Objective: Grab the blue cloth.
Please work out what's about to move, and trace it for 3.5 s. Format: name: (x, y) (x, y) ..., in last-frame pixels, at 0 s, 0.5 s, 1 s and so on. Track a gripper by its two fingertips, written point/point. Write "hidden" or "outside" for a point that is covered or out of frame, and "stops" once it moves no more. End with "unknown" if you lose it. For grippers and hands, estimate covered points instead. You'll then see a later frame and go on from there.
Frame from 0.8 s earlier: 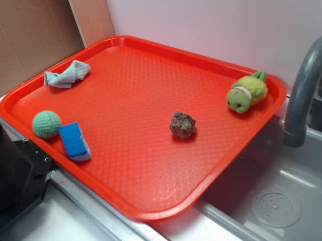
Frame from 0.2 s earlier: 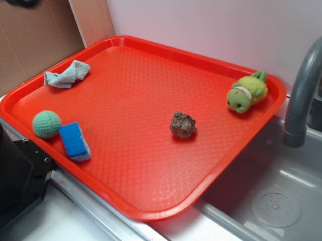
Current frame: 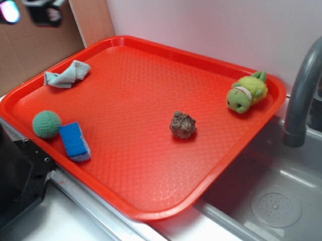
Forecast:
light blue cloth: (68, 75) (68, 75) (68, 75) (68, 76) (69, 74) (76, 66) (82, 59) (87, 54)
robot's right gripper: (22, 28)/(55, 30) (53, 49)/(87, 43) (56, 52)/(89, 45) (64, 62)/(92, 62) (87, 73)/(106, 81) (87, 63)/(96, 66) (105, 39)/(113, 40) (102, 22)/(111, 22)

